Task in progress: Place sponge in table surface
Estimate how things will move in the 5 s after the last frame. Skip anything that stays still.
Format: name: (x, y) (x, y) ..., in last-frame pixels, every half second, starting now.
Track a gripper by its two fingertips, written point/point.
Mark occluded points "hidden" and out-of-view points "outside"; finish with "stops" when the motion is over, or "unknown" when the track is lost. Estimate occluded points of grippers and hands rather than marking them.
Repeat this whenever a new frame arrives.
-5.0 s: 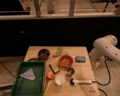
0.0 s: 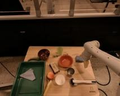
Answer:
robot's right gripper: (84, 69)/(79, 58) (84, 68)/(78, 59) (84, 69)/(78, 59) (85, 69)/(78, 59) (85, 68)/(79, 59) (85, 68)/(79, 59) (86, 67)/(80, 58) (85, 66)/(79, 56) (83, 65)/(78, 55) (82, 65)/(78, 56) (81, 63)/(79, 59)

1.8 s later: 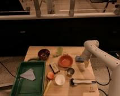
blue sponge: (81, 59) (81, 59) (81, 59) (81, 59) (81, 59) (81, 59) (81, 59) (83, 59) (84, 58) (84, 59) (83, 61)
robot's right gripper: (85, 68)/(78, 59) (85, 68)/(79, 59) (85, 68)/(79, 59) (86, 67)/(80, 57) (84, 65)/(79, 56) (83, 65)/(78, 55) (81, 64)/(78, 58) (82, 60)/(82, 60) (84, 59)/(83, 58) (84, 60)/(83, 59) (83, 62)/(82, 61)

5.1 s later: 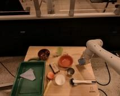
blue sponge: (83, 61) (82, 64) (82, 64) stops
robot's right gripper: (82, 62)/(82, 62) (81, 64)/(81, 64) (82, 67)/(79, 62) (84, 69)/(77, 60) (84, 69)/(77, 60) stops

